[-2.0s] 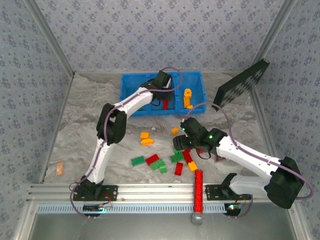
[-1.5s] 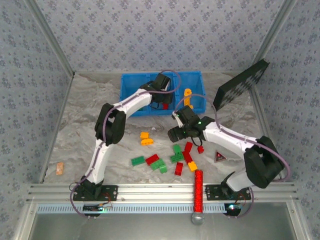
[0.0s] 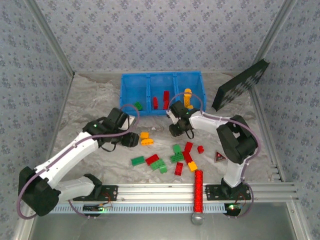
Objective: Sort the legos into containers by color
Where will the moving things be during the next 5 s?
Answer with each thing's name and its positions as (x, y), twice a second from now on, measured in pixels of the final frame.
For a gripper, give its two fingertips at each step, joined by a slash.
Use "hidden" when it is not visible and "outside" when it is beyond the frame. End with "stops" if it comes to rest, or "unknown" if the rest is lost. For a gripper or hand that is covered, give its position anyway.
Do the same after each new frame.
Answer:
robot's left gripper: (127, 138)/(136, 140) (131, 154)/(141, 160) (130, 156)/(140, 163) (130, 154)/(140, 162) (134, 154)/(145, 161) (133, 156)/(144, 162) (134, 158)/(142, 162) (134, 152)/(139, 153) (134, 98)/(139, 99) (138, 95)/(142, 95) (139, 98)/(144, 98)
robot's right gripper: (174, 132)/(179, 129) (182, 98)/(187, 97) (185, 94)/(191, 93) (185, 94)/(192, 94) (185, 96)/(194, 96) (187, 93)/(197, 93) (188, 94)/(198, 94) (191, 99)/(202, 99) (186, 122)/(197, 120) (168, 147)/(178, 141) (157, 154)/(161, 141)

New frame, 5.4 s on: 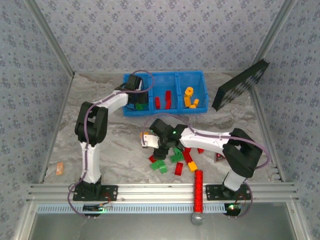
long yellow lego: hidden (147, 142) (147, 142) (148, 142) (147, 142) (147, 141) (155, 124) (185, 90) hidden hidden (194, 96)
square yellow lego: (145, 135) hidden hidden (138, 128) stops
robot's left gripper: (137, 99)/(145, 99) (136, 86)/(145, 85) (132, 88)/(142, 87) (128, 86)/(139, 86) (127, 89)/(138, 89) (123, 92)/(134, 92) (115, 106)/(126, 107) (128, 129)/(139, 133) (144, 151)/(155, 156) (148, 159)/(160, 159) (153, 167)/(165, 166)
robot's right gripper: (155, 155)/(156, 142) (149, 149)/(150, 137) (146, 144)/(146, 136) (152, 146)/(152, 139) (151, 146)/(152, 137) (147, 144)/(147, 137) (153, 131)/(154, 128) (182, 94)/(185, 91) (190, 92)/(193, 90) (194, 93)/(197, 93) (190, 93)/(198, 91)

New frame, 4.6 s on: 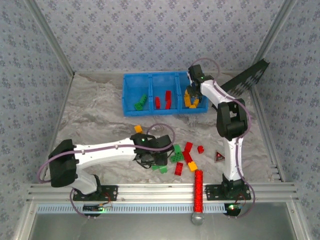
robot's left gripper: (150, 161)/(162, 160) (153, 168)/(165, 167) (158, 169)/(169, 167) (157, 171)/(168, 169) (158, 172)/(166, 170) (154, 167)/(160, 166) (136, 128)/(141, 126) (124, 103)/(129, 101) (133, 94)/(137, 92) (138, 96)/(143, 94) (137, 98)/(143, 96)
robot's right gripper: (194, 93)/(198, 92) (190, 94)/(198, 92) (191, 91)/(200, 89) (192, 94)/(201, 92) (194, 92)/(203, 90) (192, 95)/(201, 92) (172, 120)/(179, 113) (161, 139)/(168, 130) (175, 132)/(188, 129) (200, 141)/(214, 143) (196, 144)/(208, 145)

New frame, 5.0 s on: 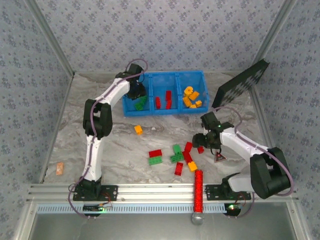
small red lego: (201, 149) (201, 149) hidden hidden hidden hidden hidden hidden hidden hidden (161, 106)
long green lego: (155, 160) (155, 160) (155, 160) (155, 160) (155, 160) (155, 160) (155, 160) (155, 161) (155, 167) (156, 166) (157, 165)
robot's left gripper: (138, 97)/(143, 95) (137, 99)/(145, 96) (137, 88)/(146, 85) (127, 115)/(137, 114) (142, 137)/(151, 140) (150, 145)/(159, 149) (150, 146)/(159, 150) (150, 151)/(158, 155) (148, 158)/(157, 163) (148, 160)/(157, 165) (149, 164)/(158, 170)
robot's right gripper: (196, 144)/(209, 145) (195, 148)/(205, 148) (198, 149)/(203, 149) (197, 120)/(201, 120) (193, 101)/(197, 101) (191, 99)/(195, 98) (188, 92)/(192, 92) (164, 87)/(168, 86) (161, 97)/(165, 95) (160, 98)/(165, 95) (158, 100)/(166, 96)

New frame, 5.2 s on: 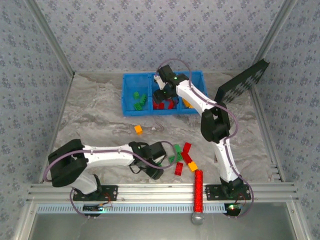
long green lego: (158, 164) hidden hidden (141, 106) hidden hidden hidden hidden (138, 95) stops
robot's left gripper: (150, 166)/(158, 174) (152, 166)/(158, 171) (153, 167)/(157, 170) (139, 111)/(144, 112) (128, 84)/(133, 83) (137, 91)/(141, 90) (139, 94)/(144, 93) (137, 97)/(144, 95) (135, 90)/(143, 88) (118, 74)/(128, 72) (106, 103)/(118, 103)
robot's right gripper: (157, 100)/(167, 95) (160, 99)/(170, 94) (159, 101)/(169, 96) (154, 108)/(164, 103) (144, 124)/(153, 117) (137, 132)/(147, 125) (136, 133)/(146, 127) (135, 132)/(145, 126) (136, 132)/(143, 127) (142, 131)/(146, 128) (166, 106)/(171, 104)

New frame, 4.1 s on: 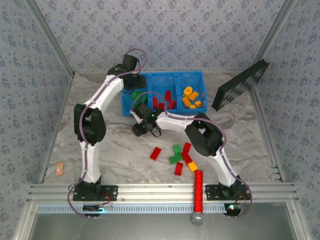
robot's left gripper: (133, 86)/(142, 84) (115, 78)/(126, 76) (106, 107)/(117, 107) (124, 136)/(135, 141) (142, 150)/(151, 157) (159, 154)/(166, 163) (163, 157)/(170, 166) (167, 159)/(172, 168) (168, 159)/(173, 168) (168, 159)/(173, 166) (169, 159)/(172, 163)
robot's right gripper: (136, 131)/(143, 127) (146, 130)/(151, 127) (171, 103)/(176, 101) (182, 96)/(187, 95) (183, 98)/(188, 97) (183, 98)/(190, 97) (184, 97)/(193, 96) (186, 97)/(197, 96) (188, 97)/(200, 95) (191, 99)/(203, 97) (197, 99)/(209, 98)

